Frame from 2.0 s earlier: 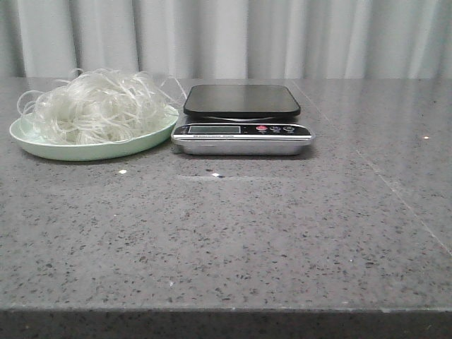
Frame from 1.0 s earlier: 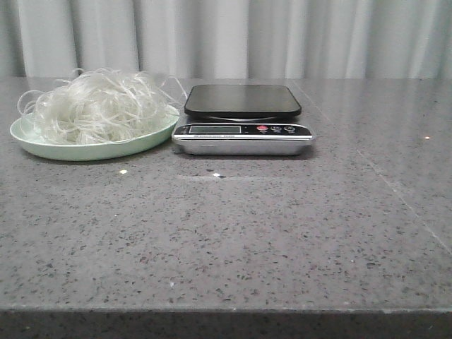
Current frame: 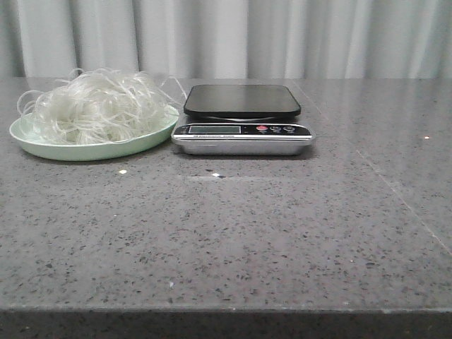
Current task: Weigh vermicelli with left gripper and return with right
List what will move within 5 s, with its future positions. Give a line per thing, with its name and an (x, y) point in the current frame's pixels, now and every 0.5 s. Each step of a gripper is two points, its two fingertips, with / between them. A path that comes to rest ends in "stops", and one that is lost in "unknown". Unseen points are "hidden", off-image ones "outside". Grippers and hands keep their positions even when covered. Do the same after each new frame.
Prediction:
white vermicelli bundle: (99, 108) (99, 108) (99, 108) (98, 110) (97, 96) (169, 21) (233, 71) (243, 84) stops
left gripper: outside outside (54, 47)/(122, 47) (67, 80)/(119, 84) (81, 76)/(112, 80) outside (213, 52)/(257, 46) outside outside outside outside

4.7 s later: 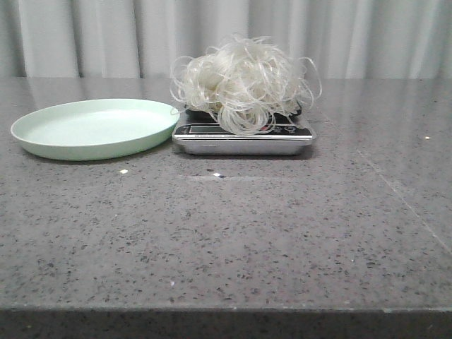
white vermicelli bundle: (243, 83) (243, 83) (243, 83) (243, 83) (243, 83) (243, 83) (226, 71) (183, 47) (81, 115) stops
right gripper: outside outside outside outside outside outside (204, 28)/(252, 33) (178, 13)/(198, 14) (70, 75)/(97, 75) (97, 18)/(162, 28) outside

